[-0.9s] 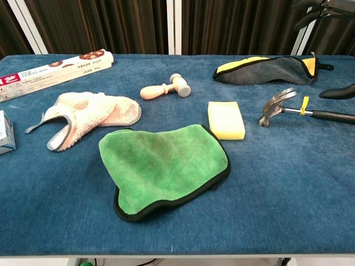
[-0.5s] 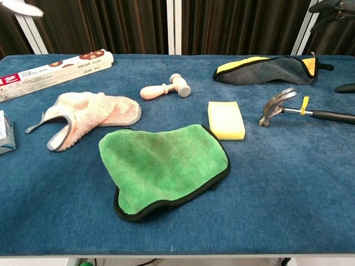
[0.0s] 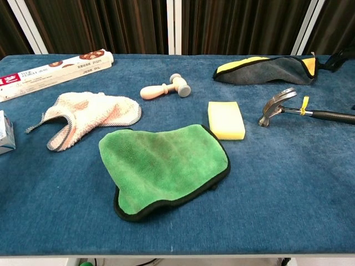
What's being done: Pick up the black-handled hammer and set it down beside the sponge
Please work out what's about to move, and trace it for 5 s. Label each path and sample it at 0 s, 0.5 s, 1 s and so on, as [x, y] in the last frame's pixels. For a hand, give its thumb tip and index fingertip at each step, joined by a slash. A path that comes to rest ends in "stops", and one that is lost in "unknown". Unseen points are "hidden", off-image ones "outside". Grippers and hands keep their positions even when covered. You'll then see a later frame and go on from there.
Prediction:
black-handled claw hammer: [308, 111] [308, 110] [308, 110] [308, 109] [310, 105] [307, 99] [298, 88] [275, 88] [269, 95] [269, 101] [272, 99]
right robot hand: [352, 108]/[325, 68] [303, 117]/[295, 108] [300, 116]/[294, 115] [302, 114]/[297, 116] [302, 110]/[297, 115] [299, 103]/[293, 109] [290, 93]/[283, 99] [267, 93]/[261, 101] [262, 100]/[255, 108] [262, 105]/[256, 114] [265, 104]/[258, 112]

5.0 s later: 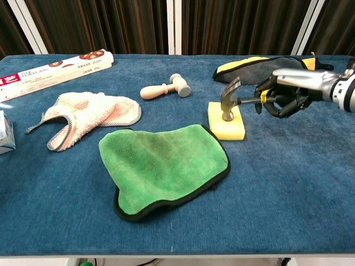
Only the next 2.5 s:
black-handled claw hammer: [272, 99] [292, 73] [303, 94] [302, 114] [301, 126] [301, 126]
right robot hand: [265, 104]/[258, 112] [283, 80]/[277, 89] [293, 99]/[287, 106] [301, 109]/[289, 86] [306, 115]/[291, 73] outside

